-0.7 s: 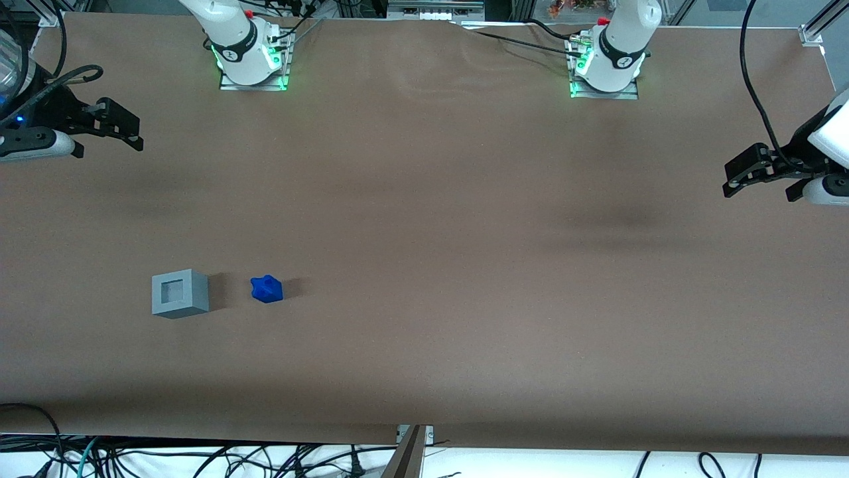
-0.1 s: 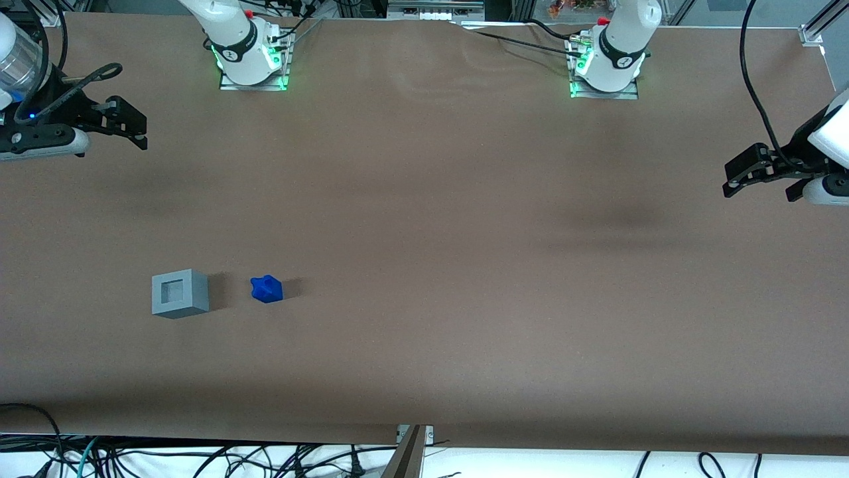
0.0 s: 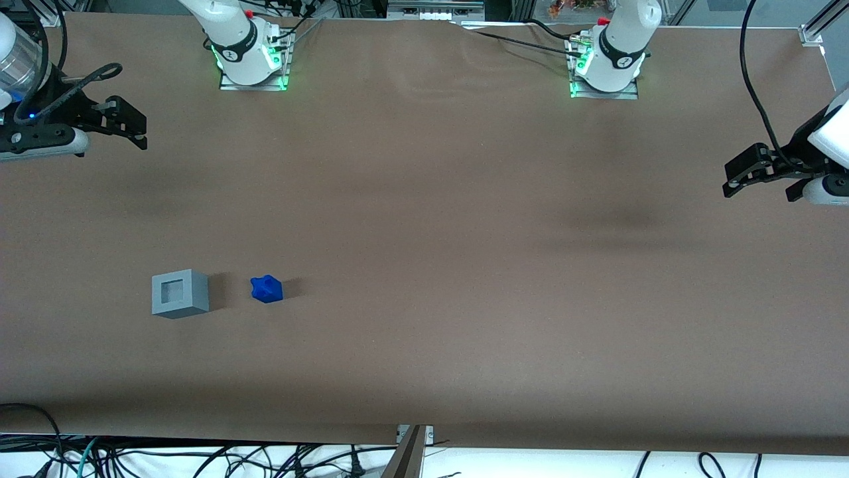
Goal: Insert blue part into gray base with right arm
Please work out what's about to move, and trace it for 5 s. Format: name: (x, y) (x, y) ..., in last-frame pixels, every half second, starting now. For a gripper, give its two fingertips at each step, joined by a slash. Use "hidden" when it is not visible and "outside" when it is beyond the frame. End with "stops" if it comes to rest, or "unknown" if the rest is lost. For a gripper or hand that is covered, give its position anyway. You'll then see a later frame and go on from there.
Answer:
blue part: (267, 288) (267, 288) (267, 288) (267, 288) (267, 288) (267, 288) (267, 288) (267, 288) (267, 288) (237, 287) (179, 285)
gripper: (84, 152)/(141, 145) (84, 151)/(141, 144) (84, 151)/(141, 144) (84, 151)/(141, 144) (92, 166)/(148, 158) (174, 236)/(218, 228) (226, 285)/(264, 276) (245, 294)/(280, 285) (258, 294)/(278, 290) (229, 290)/(249, 285) (151, 291)/(173, 284)

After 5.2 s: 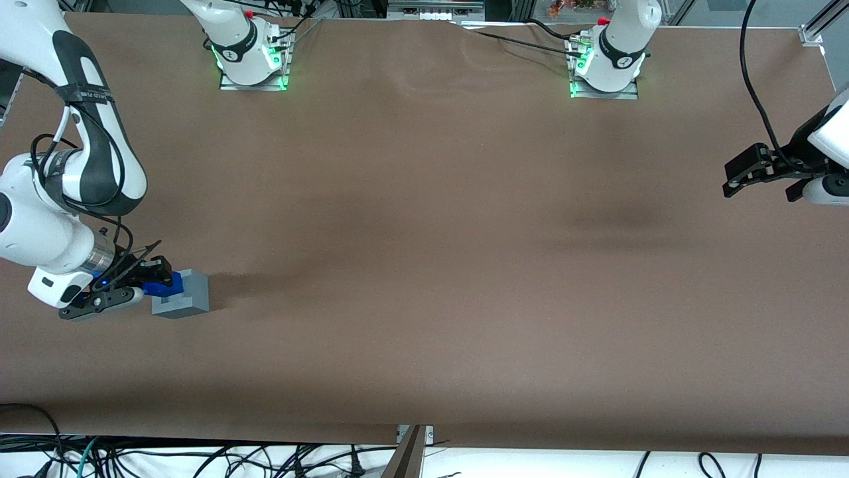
gripper: (149, 290)/(170, 284) (146, 294)/(168, 288) (145, 296)/(166, 290) (146, 296)/(167, 291) (146, 296)/(167, 292) (146, 296)/(167, 292) (150, 295)/(171, 291) (153, 297)/(174, 292) (140, 300)/(178, 291) (100, 252)/(146, 244) (79, 179)/(131, 172)

